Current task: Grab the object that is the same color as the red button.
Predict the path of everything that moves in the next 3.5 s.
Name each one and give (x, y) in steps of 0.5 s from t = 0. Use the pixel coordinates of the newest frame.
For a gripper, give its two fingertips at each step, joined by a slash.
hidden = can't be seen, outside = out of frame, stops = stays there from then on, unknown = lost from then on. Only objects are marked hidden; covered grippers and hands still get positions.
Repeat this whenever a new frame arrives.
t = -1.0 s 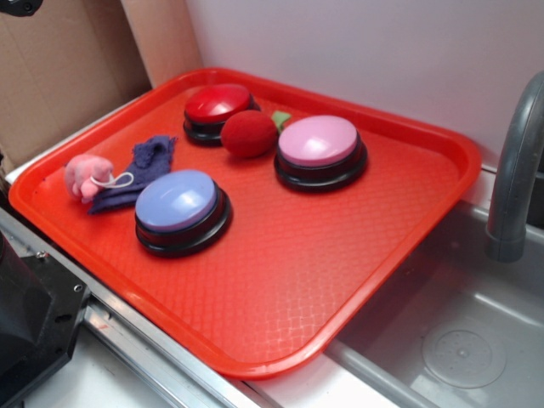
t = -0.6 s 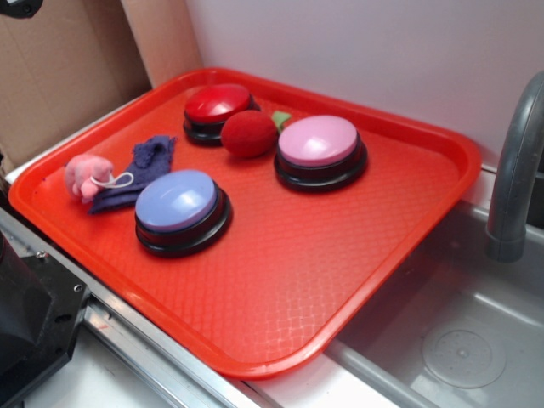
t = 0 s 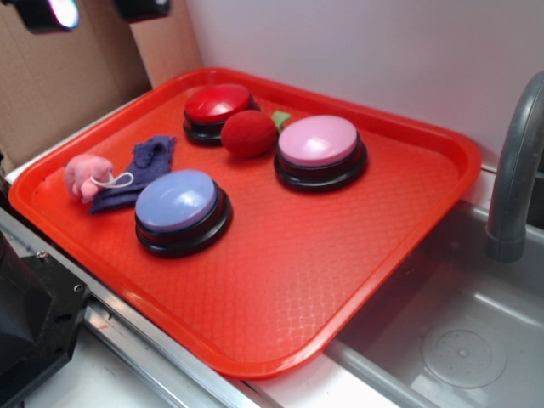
red plush fruit with green leaf: (252, 133) (252, 133) (253, 135) (254, 136) (255, 136) (230, 126) (187, 110) (145, 93)
robot's right gripper: (74, 36)/(146, 24) (160, 79)/(226, 57) (198, 127)/(256, 107) (209, 144)/(265, 126) (223, 149)/(262, 136) (219, 144)/(250, 135) (187, 100)/(222, 97) (138, 69)/(171, 73)

